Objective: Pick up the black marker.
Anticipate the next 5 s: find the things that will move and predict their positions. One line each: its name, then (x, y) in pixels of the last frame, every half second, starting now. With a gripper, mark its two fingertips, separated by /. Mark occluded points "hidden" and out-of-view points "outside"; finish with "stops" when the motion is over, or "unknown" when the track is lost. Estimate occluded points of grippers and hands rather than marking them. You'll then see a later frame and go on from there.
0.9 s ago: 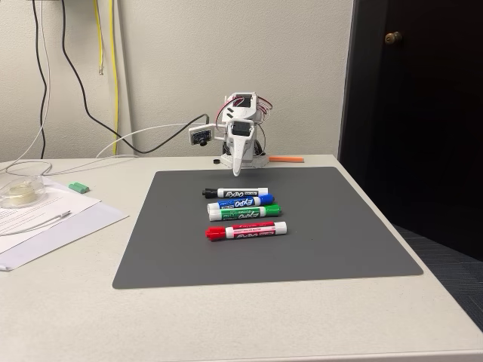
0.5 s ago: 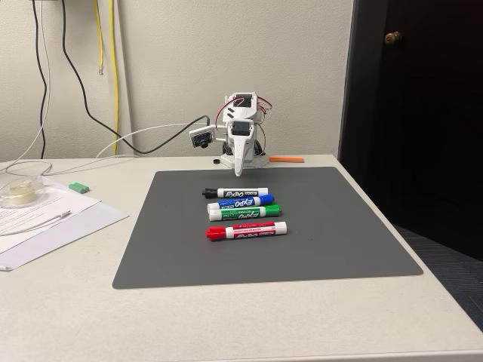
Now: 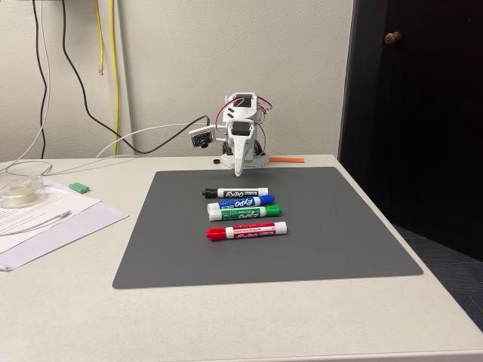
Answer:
white robot gripper: (238, 175)/(238, 173) (241, 175)/(241, 173) (241, 176)/(241, 173) (242, 175)/(242, 173) (241, 174)/(241, 172) (240, 158)/(240, 155) (230, 174)/(230, 172) (235, 184)/(231, 181) (234, 186)/(229, 183) (237, 187)/(232, 183) (239, 188)/(234, 183)

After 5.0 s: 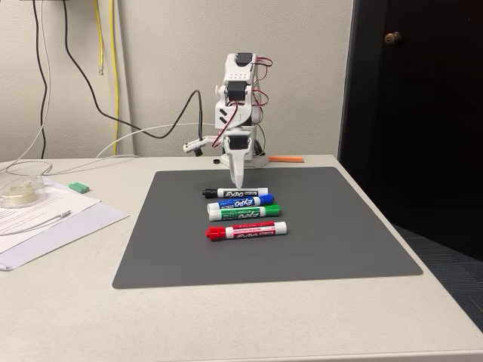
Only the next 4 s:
black Expo marker: (235, 193) (235, 193) (235, 192) (235, 169) (234, 145) (234, 124) (237, 115) (239, 106) (241, 99)
white robot gripper: (239, 188)/(234, 183) (238, 198)/(233, 191) (235, 196)/(232, 191) (233, 172)/(232, 167) (231, 149)/(231, 143) (230, 128)/(231, 123) (233, 117)/(234, 114) (236, 106)/(236, 106) (238, 97)/(239, 100)

